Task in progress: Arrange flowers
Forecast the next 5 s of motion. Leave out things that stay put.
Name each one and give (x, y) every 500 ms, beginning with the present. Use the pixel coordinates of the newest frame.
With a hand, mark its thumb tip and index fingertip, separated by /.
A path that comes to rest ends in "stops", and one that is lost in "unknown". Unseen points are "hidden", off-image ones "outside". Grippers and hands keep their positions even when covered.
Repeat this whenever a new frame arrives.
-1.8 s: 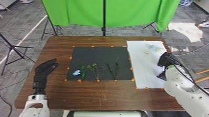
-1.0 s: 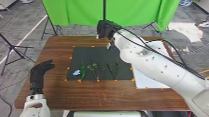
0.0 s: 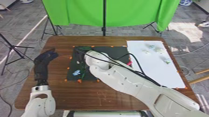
left robot hand: (58, 55)/(55, 49) (56, 57)/(54, 51) (55, 59)/(54, 54) (54, 62)/(53, 57) (55, 65)/(53, 60) stops
right robot hand: (81, 60)/(79, 61) (81, 60)/(78, 60) (81, 59)/(77, 58) (94, 46)/(91, 42) (126, 15)/(129, 6) (165, 44)/(171, 43) (163, 57)/(170, 58) (165, 64)/(171, 67) (169, 66)/(173, 68) (169, 64)/(175, 66) (170, 62)/(176, 63)

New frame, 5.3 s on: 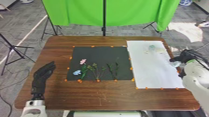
bluish-white flower: (176, 64) (177, 64) (176, 65) (158, 45) (114, 51) (99, 60) (93, 65) (94, 66) (93, 65) (92, 65) (91, 64)
left robot hand: (55, 66)/(54, 61) (56, 66)/(54, 61) (56, 66)/(54, 61) (56, 66)/(54, 61) (56, 66)/(54, 61) (57, 65)/(56, 60) stops
right robot hand: (170, 60)/(177, 62) (172, 64)/(178, 64) (174, 65)/(177, 66) (156, 45)/(158, 48) (114, 51)/(113, 50) (99, 60)/(97, 57) (94, 66)/(91, 63) (95, 66)/(92, 63) (99, 64)/(94, 61) (112, 56)/(112, 53) (126, 48)/(129, 44)

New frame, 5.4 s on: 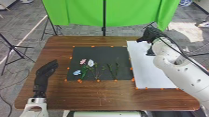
small white daisy: (147, 52) (147, 52) (147, 52) (147, 52) (146, 53) (115, 43) (97, 57) (98, 61) (100, 64) (102, 67) (102, 68)
right robot hand: (137, 41)/(144, 38) (147, 51)/(152, 51) (144, 52)/(150, 51) (147, 55)/(149, 53) (146, 54)/(148, 55) (116, 44)/(118, 42) (99, 57)/(97, 53) (101, 61)/(99, 57) (104, 55)/(101, 51) (106, 50)/(104, 44) (121, 50)/(120, 45)

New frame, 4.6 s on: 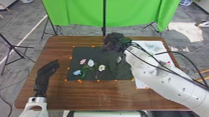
large cream flower: (159, 50) (159, 50) (159, 50) (159, 50) (157, 50) (154, 37) (130, 44) (112, 59) (110, 64) stops
right robot hand: (107, 48)/(105, 43) (124, 50)/(124, 46) (141, 51)/(144, 48) (158, 53)/(163, 51) (159, 53)/(160, 50) (156, 40)/(157, 37) (133, 46)/(133, 42) (116, 60)/(114, 56) (114, 62)/(111, 57) (117, 53)/(116, 46) (132, 47)/(137, 39)

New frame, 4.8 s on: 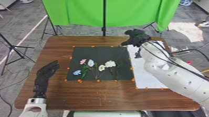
round teal-blue flower: hidden (152, 47) hidden hidden (153, 46) (148, 43) (137, 49) (128, 58) (122, 65) (124, 68) (123, 70)
right robot hand: (121, 45)/(125, 33) (147, 51)/(154, 49) (146, 50)/(152, 48) (146, 49)/(150, 47) (149, 50)/(151, 47) (147, 46)/(149, 43) (137, 50)/(139, 46) (129, 59)/(130, 55) (124, 67)/(124, 62) (124, 69)/(126, 65) (133, 57)/(135, 51)

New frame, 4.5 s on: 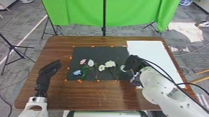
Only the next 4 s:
round teal-blue flower: (124, 68) (123, 70) (122, 71) stops
left robot hand: (61, 65)/(60, 60) (61, 65)/(60, 60) (61, 65)/(60, 60) (61, 65)/(60, 60) (64, 63)/(64, 58) (65, 59)/(65, 54) (67, 55)/(64, 49) (72, 57)/(71, 51) (77, 60)/(79, 55)
right robot hand: (124, 69)/(126, 65) (133, 57)/(135, 51) (142, 45)/(144, 37) (150, 36)/(152, 26) (153, 36)/(152, 29) (153, 39)/(153, 32) (153, 44)/(153, 36) (151, 43)/(151, 36) (147, 40)/(148, 34)

